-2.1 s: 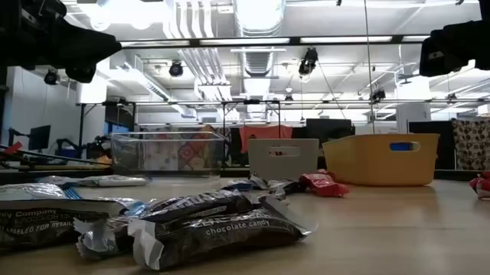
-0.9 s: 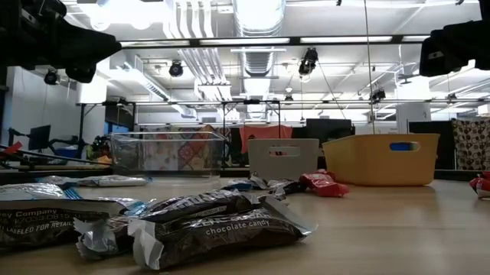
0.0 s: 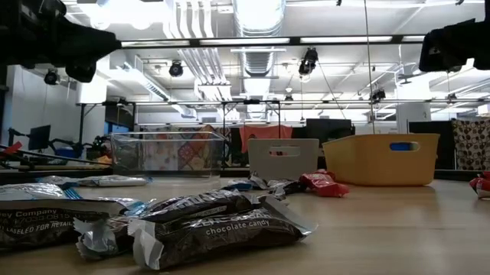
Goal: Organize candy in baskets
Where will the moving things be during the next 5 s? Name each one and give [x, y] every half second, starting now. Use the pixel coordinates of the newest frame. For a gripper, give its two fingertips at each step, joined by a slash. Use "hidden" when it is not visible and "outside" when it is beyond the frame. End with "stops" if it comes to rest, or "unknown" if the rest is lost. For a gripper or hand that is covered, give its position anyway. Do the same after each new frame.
robot's left gripper: [119, 41]/[115, 36] [116, 18]/[112, 10] outside [125, 18]/[118, 8] outside outside outside stops
robot's right gripper: [443, 46]/[434, 48] [423, 27]/[418, 35] [429, 77]/[432, 85] [454, 50]/[455, 58] [439, 34]/[438, 42] outside outside outside outside outside [414, 101]/[414, 101]

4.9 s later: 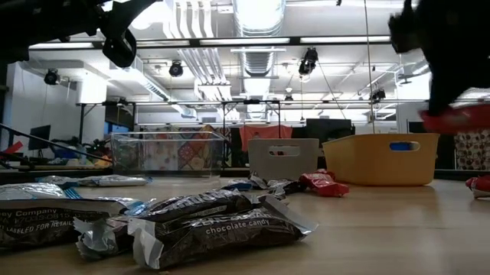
red candy bar: [459, 119] [359, 82] [307, 72] [301, 82] [294, 78] [273, 96] [271, 116] [275, 135] [279, 154] stops
robot's left gripper: outside outside outside outside [155, 1]/outside [157, 7]/outside [159, 39]/[155, 29] [156, 64]/[153, 54] [130, 124]/[129, 116] [47, 162]/[39, 162] [42, 186]/[22, 193]
robot's right gripper: [428, 110]/[428, 110] [338, 69]/[338, 69] [293, 49]/[293, 49] [300, 67]/[300, 67] [300, 65]/[300, 65] [269, 79]/[269, 79] [267, 97]/[268, 97] [272, 96]/[279, 97] [293, 71]/[297, 77] [296, 59]/[299, 66] [296, 66]/[298, 72]

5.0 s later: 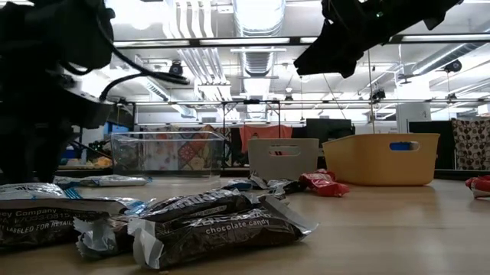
white and blue candy bar: [60, 183] [61, 183] [63, 183] [92, 154] [135, 111] [174, 73] [172, 108] [170, 142] [167, 171] [166, 175] [166, 175]
robot's left gripper: [44, 185]/[24, 192] [60, 170]/[43, 179] [67, 182]/[53, 192] [63, 184]/[60, 186] [130, 121]/[129, 121] [181, 70]/[181, 71] [178, 120]/[179, 120] [174, 135]/[177, 135] [182, 118]/[186, 117] [193, 59]/[194, 56] [193, 39]/[193, 32]
robot's right gripper: [296, 66]/[299, 73] [298, 68]/[300, 74] [298, 67]/[299, 73] [298, 64]/[300, 70] [306, 39]/[306, 47] [315, 24]/[313, 31] [314, 25]/[313, 31] [314, 25]/[313, 31] [317, 29]/[317, 40] [361, 58]/[362, 66] [303, 58]/[305, 63]

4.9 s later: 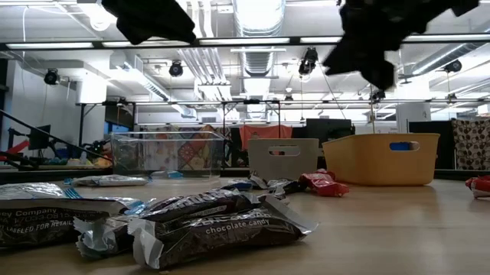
white and blue candy bar: [32, 194] [32, 194] [32, 194] [32, 194] [32, 194] [32, 194] [32, 194] [32, 194] [38, 189] [9, 180] [91, 128]
robot's left gripper: [194, 39]/[193, 31] [178, 66]/[178, 63] [175, 70]/[176, 67] [179, 74]/[181, 71] [179, 75]/[180, 73] [159, 107]/[154, 102] [53, 124]/outside outside outside outside [109, 56]/[105, 53]
robot's right gripper: [321, 66]/[323, 71] [286, 77]/[288, 82] [320, 88]/[323, 91] [391, 97]/[393, 100] [469, 73]/[472, 78] [463, 73]/[464, 78] [447, 74]/[448, 78] [440, 75]/[440, 79] [439, 75]/[439, 79] [433, 74]/[433, 79] [423, 75]/[423, 79]

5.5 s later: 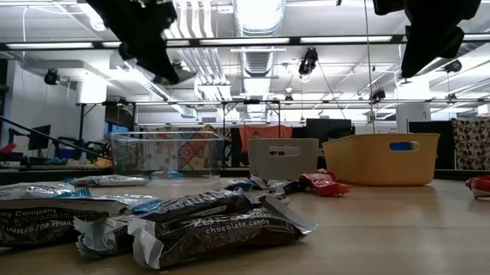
white and blue candy bar: [173, 76] [165, 113] [160, 135] [161, 159] [162, 173] stops
red candy bar: [324, 185] [324, 185] [324, 185] [324, 185] [324, 185] [324, 185] [324, 185] [324, 185] [321, 183] [322, 150] [290, 73]
robot's left gripper: [174, 83]/[175, 82] [163, 117]/[165, 118] [162, 137]/[163, 137] [161, 134]/[166, 136] [175, 103]/[178, 101] [166, 80]/[167, 76] [162, 75]/[163, 72] [161, 76]/[162, 74] [163, 74]/[165, 72] [165, 73]/[166, 70] [168, 70]/[170, 67]
robot's right gripper: [406, 69]/[407, 74] [398, 69]/[399, 73] [393, 65]/[394, 69] [389, 61]/[390, 66] [385, 62]/[386, 67] [360, 100]/[362, 102] [331, 125]/[343, 130] [319, 172]/[339, 170] [321, 192]/[333, 189] [328, 163]/[330, 163] [292, 81]/[294, 82]

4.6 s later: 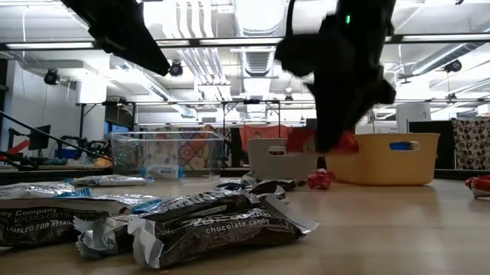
red candy bar: [322, 141] [288, 78] [279, 102] hidden hidden hidden hidden hidden hidden hidden hidden
brown Hershey's candy bar: [269, 187] [269, 187] [269, 187] [269, 187] [269, 187] [269, 187] [269, 187] [269, 187] [271, 186] [282, 148] [302, 78]
robot's left gripper: [166, 72]/[168, 69] [168, 70]/[170, 67] [165, 73]/[167, 68] [166, 72]/[167, 67] [180, 86]/[182, 82] [230, 101]/[234, 100] [260, 133]/[269, 134] [265, 179]/[275, 184] [263, 190]/[268, 193] [283, 137]/[284, 137] [289, 58]/[289, 57]
robot's right gripper: [326, 146]/[329, 146] [286, 80]/[287, 81] [284, 113]/[285, 112] [280, 117]/[286, 116] [287, 96]/[294, 95] [306, 59]/[310, 62] [333, 53]/[335, 60] [341, 64]/[343, 71] [339, 63]/[341, 70] [345, 49]/[340, 57] [347, 59]/[340, 64]

